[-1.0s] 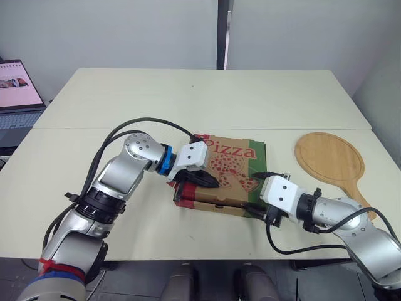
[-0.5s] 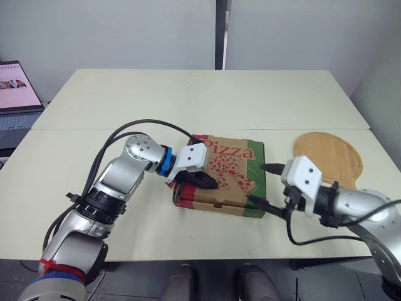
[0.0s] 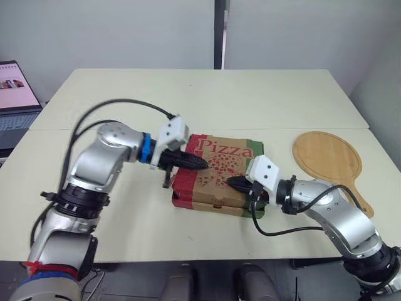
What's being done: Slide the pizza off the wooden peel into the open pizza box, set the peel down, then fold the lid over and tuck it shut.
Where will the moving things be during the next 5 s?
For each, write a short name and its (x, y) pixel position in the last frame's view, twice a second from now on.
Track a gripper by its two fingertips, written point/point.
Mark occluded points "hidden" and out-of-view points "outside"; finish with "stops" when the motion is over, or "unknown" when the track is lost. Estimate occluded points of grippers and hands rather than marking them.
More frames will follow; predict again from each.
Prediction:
cardboard pizza box: (222, 176) (222, 176) (223, 176) (229, 177) (232, 177) (234, 177) (236, 177) stops
left gripper: (209, 164)/(208, 166) (186, 167)/(186, 170) (181, 172)/(180, 175) (188, 176)/(187, 179) (189, 184)/(188, 187) (190, 189)/(189, 192) (193, 186)/(192, 189) (189, 184)/(188, 186) (204, 189)/(204, 191) (177, 166)/(177, 168) (103, 189)/(105, 191)
right gripper: (227, 179)/(226, 182) (221, 181)/(220, 183) (218, 182)/(217, 184) (217, 182)/(216, 184) (216, 183)/(216, 185) (216, 184)/(215, 187) (215, 187)/(215, 190) (217, 191)/(216, 194) (218, 192)/(217, 194) (258, 157)/(258, 160) (364, 186)/(363, 188)

